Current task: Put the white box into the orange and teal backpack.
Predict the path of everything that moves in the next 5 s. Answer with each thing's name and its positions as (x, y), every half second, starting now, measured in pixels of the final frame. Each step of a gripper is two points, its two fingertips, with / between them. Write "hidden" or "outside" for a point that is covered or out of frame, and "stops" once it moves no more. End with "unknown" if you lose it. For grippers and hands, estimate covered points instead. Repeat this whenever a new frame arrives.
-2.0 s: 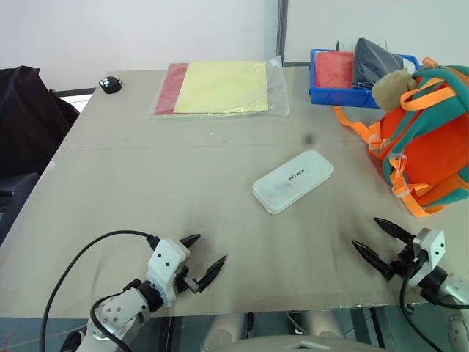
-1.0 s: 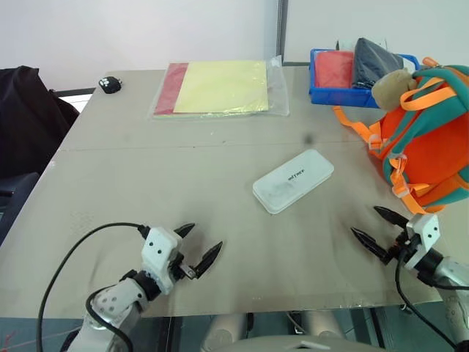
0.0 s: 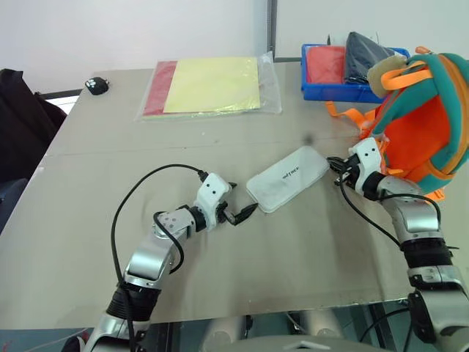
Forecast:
white plastic box: (288, 179) (254, 193) (254, 193) (256, 192) (248, 192) (248, 190) (243, 189) (236, 173) (215, 130) (191, 128) (168, 125)
orange and teal backpack: (421, 123) (415, 125) (417, 126) (418, 127) (416, 126) (418, 127) (417, 126) (418, 127) (405, 127) (353, 132) (302, 138)
beige plush zipper charm: (388, 76) (385, 76) (387, 77) (390, 79) (386, 78) (390, 79) (386, 79) (389, 79) (372, 86) (311, 122) (251, 159)
left gripper: (237, 184)/(258, 204) (186, 179)/(210, 195) (213, 183)/(210, 193) (224, 175)/(213, 191) (230, 191)/(222, 194) (245, 192)/(234, 203) (233, 191)/(222, 204) (224, 176)/(215, 190) (206, 136)/(199, 153) (182, 133)/(176, 150) (159, 130)/(154, 146)
right gripper: (327, 160)/(329, 157) (300, 200)/(301, 197) (298, 195)/(300, 192) (300, 193)/(302, 189) (292, 195)/(294, 192) (294, 192)/(295, 189) (292, 197)/(295, 192) (308, 184)/(324, 174) (346, 145)/(382, 141) (320, 161)/(341, 161) (295, 177)/(300, 180)

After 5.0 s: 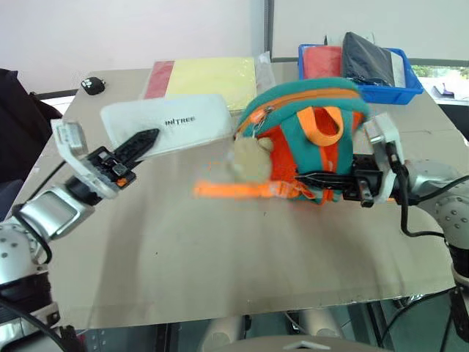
white plastic box: (168, 125) (156, 117) (152, 150) (183, 152) (214, 133) (230, 121) hidden hidden hidden hidden hidden
orange and teal backpack: (302, 138) (292, 137) (288, 135) (295, 137) (300, 132) (302, 128) (301, 127) (309, 126) (298, 128) (287, 129) (281, 130)
beige plush zipper charm: (251, 159) (270, 175) (262, 166) (298, 171) (274, 163) (249, 148) (260, 145) (262, 142) (259, 145) (256, 149) (239, 146)
left gripper: (159, 130)/(154, 146) (147, 126)/(143, 142) (143, 163)/(138, 174) (164, 162)/(158, 173) (198, 136)/(191, 150) (226, 119)/(222, 132) (260, 134)/(267, 140) (272, 127)/(279, 133) (267, 140)/(264, 138) (261, 153)/(249, 144) (241, 153)/(227, 145)
right gripper: (295, 177)/(300, 180) (303, 152)/(308, 155) (294, 144)/(298, 148) (296, 144)/(299, 148) (290, 143)/(294, 146) (287, 144)/(291, 148) (282, 144)/(285, 148) (283, 144)/(286, 148) (279, 144)/(282, 148) (274, 145)/(277, 149) (270, 146)/(274, 149)

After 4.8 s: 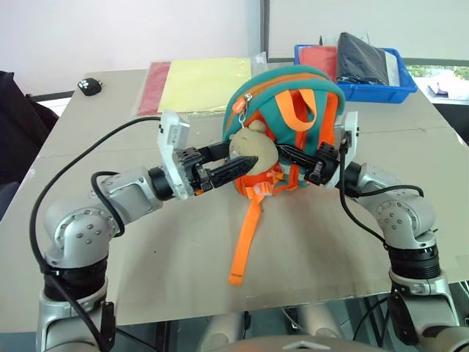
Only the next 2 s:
orange and teal backpack: (283, 130) (279, 131) (270, 132) stops
beige plush zipper charm: (254, 150) (217, 140) (198, 167) (192, 180) (197, 194)
left gripper: (259, 158)/(243, 145) (214, 145)/(203, 144) (193, 171)/(184, 169) (193, 185)/(177, 177) (192, 202)/(171, 187)
right gripper: (272, 145)/(276, 149) (268, 147)/(272, 149) (264, 148)/(268, 150) stops

